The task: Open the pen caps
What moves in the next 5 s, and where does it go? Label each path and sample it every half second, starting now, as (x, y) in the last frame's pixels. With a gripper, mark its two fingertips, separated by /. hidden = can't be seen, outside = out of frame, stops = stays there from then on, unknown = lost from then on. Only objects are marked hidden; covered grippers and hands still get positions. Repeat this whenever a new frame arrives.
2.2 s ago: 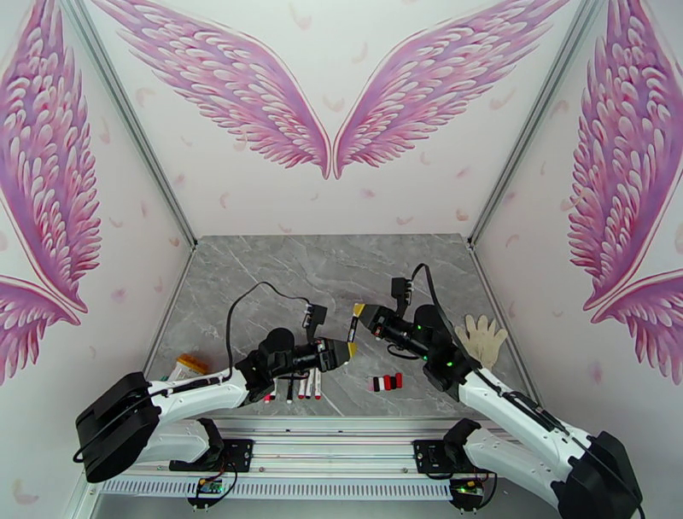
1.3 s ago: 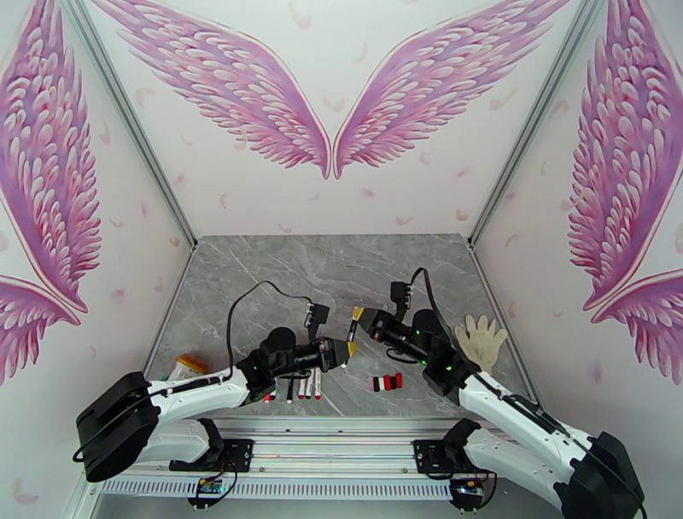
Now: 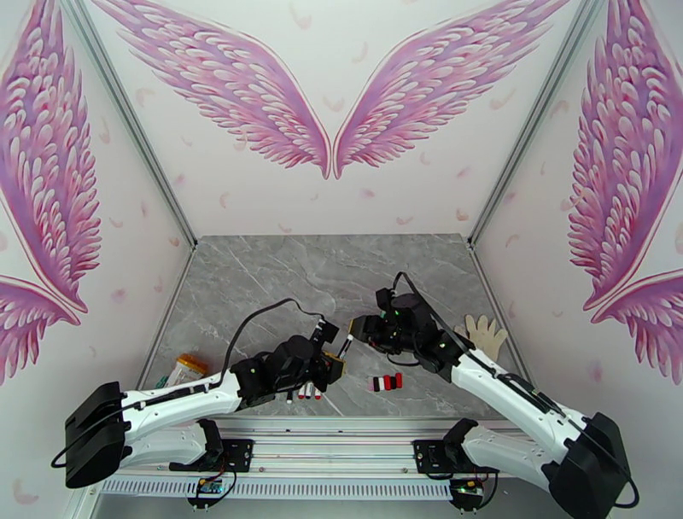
right gripper: (349, 327)/(353, 332) (346, 328)/(351, 333) (346, 326)/(351, 332) (348, 324)/(352, 329) (350, 321)/(353, 325) (355, 310)/(359, 313) (363, 301)/(366, 305) (380, 326)/(383, 328) (398, 356)/(402, 356) (402, 374)/(406, 374) (400, 378)/(406, 378)

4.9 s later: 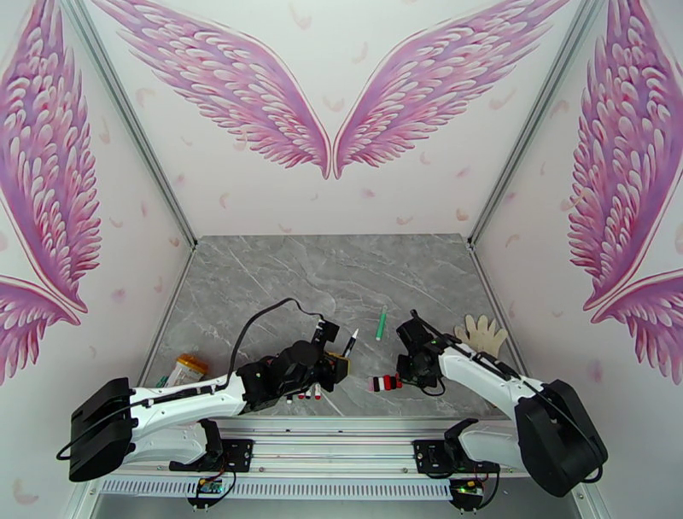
black marker pen: (347, 350) (347, 351) (347, 354) (345, 356) (343, 357) hidden hidden hidden hidden hidden (321, 376)
left gripper: (343, 357)/(348, 360) (343, 358)/(348, 361) (342, 361)/(347, 364) (340, 364)/(345, 367) (334, 368)/(339, 370) (326, 375)/(331, 376) (322, 380)/(327, 381) (319, 381)/(324, 382) (318, 381)/(326, 382) (316, 376)/(333, 378) (319, 361)/(341, 363)
right gripper: (400, 378)/(406, 378) (400, 378)/(406, 378) (400, 378)/(408, 378) (398, 375)/(408, 375) (390, 367)/(399, 369) (376, 361)/(384, 366) (375, 361)/(382, 366) (375, 361)/(383, 367) (375, 363)/(382, 368) (376, 361)/(384, 367) (378, 350)/(389, 355)

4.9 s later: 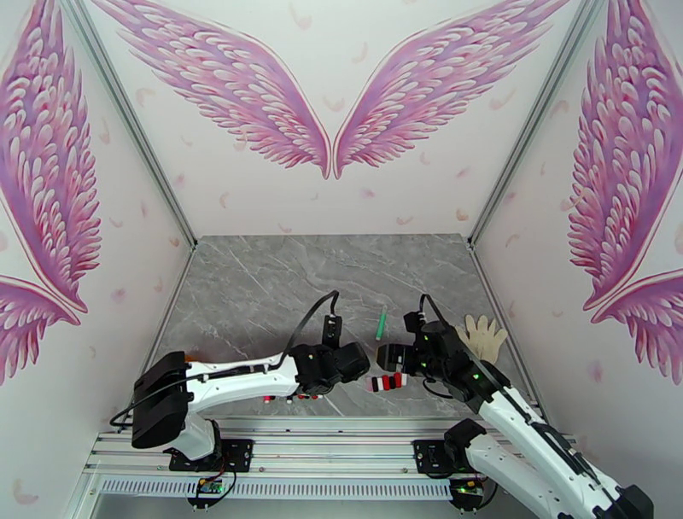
left gripper: (320, 364)/(340, 366) (316, 348)/(342, 351) (312, 338)/(341, 342) (314, 337)/(343, 341) (320, 338)/(347, 343) (324, 339)/(350, 345) (325, 340)/(351, 345) (326, 340)/(351, 345) (329, 338)/(353, 342) (334, 336)/(355, 339) (341, 332)/(360, 335)
right gripper: (378, 353)/(387, 359) (379, 337)/(394, 341) (383, 325)/(401, 328) (388, 317)/(406, 321) (389, 309)/(404, 312) (384, 306)/(398, 309) (383, 308)/(393, 310) (385, 309)/(391, 311) (382, 303)/(388, 305) (379, 297)/(384, 299) (374, 294)/(379, 296)

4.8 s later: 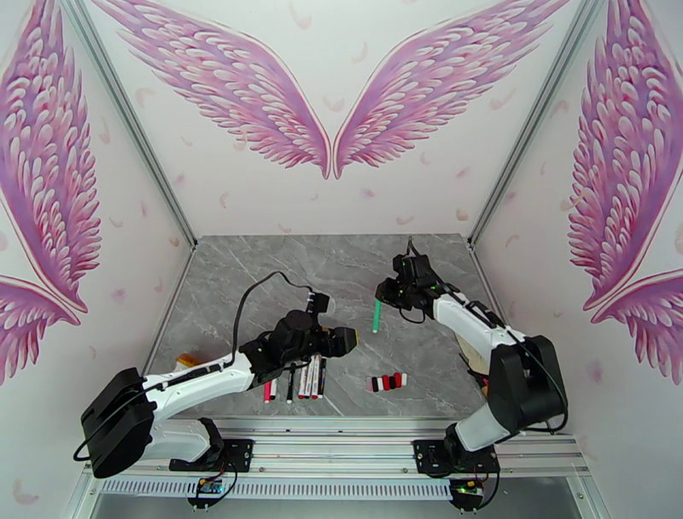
green marker pen: (378, 314) (370, 317) (363, 320) (362, 323) (362, 327) (362, 329) (361, 330) (363, 330) (360, 344) (353, 347) (342, 345)
left gripper: (336, 334)/(356, 337) (349, 330)/(365, 332) (360, 327)/(371, 329) (363, 331)/(367, 334) (362, 334)/(367, 337) (362, 336)/(367, 340) (361, 336)/(366, 340) (361, 334)/(367, 339) (359, 348)/(364, 351) (353, 351)/(359, 355) (342, 349)/(347, 352)
right gripper: (377, 293)/(382, 295) (370, 295)/(374, 298) (365, 298)/(368, 301) (364, 303)/(367, 306) (362, 304)/(366, 308) (361, 306)/(365, 310) (361, 307)/(365, 311) (362, 306)/(366, 311) (376, 287)/(379, 290) (386, 282)/(390, 285) (398, 305)/(402, 307)

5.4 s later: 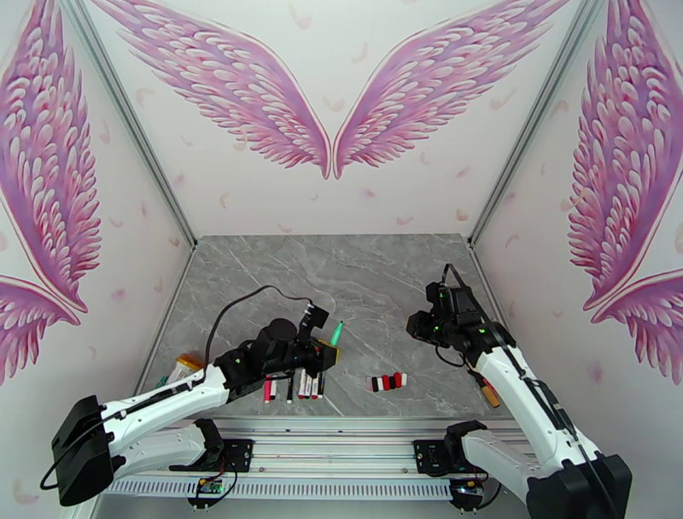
left gripper: (333, 347)/(338, 350) (326, 344)/(331, 347) (326, 344)/(331, 347) (326, 344)/(332, 347) (326, 345)/(332, 348) (326, 349)/(332, 352) (327, 358)/(333, 361) (327, 368)/(332, 369) (325, 374)/(330, 375) stops
right gripper: (408, 324)/(412, 325) (411, 348)/(415, 349) (409, 358)/(415, 359) (408, 369)/(414, 370) (406, 374)/(414, 375) (400, 360)/(411, 363) (391, 351)/(399, 355) stops

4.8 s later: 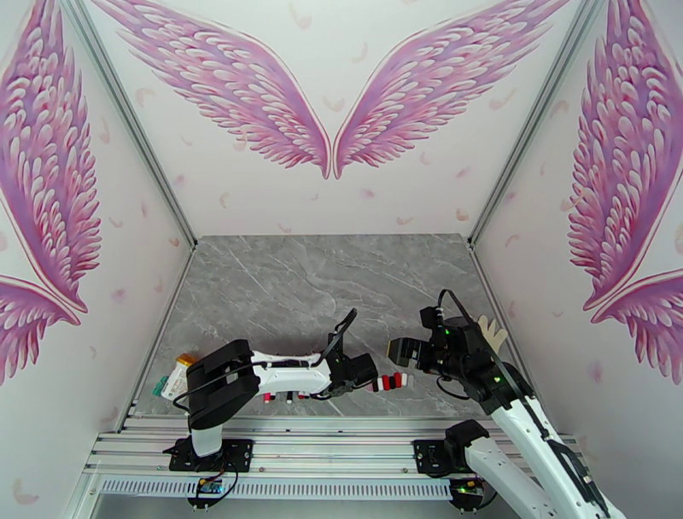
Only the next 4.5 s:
left gripper: (323, 377)/(330, 378) (321, 377)/(332, 378) (320, 372)/(337, 374) (298, 356)/(319, 358) (261, 333)/(285, 334) (224, 311)/(251, 311) (213, 305)/(245, 305) stops
right gripper: (387, 349)/(395, 355) (387, 349)/(395, 355) (387, 348)/(394, 354) (388, 340)/(400, 345) (391, 326)/(410, 330) (393, 311)/(420, 315) (400, 308)/(430, 311) (407, 307)/(442, 309) (413, 304)/(452, 307) (415, 301)/(457, 303)

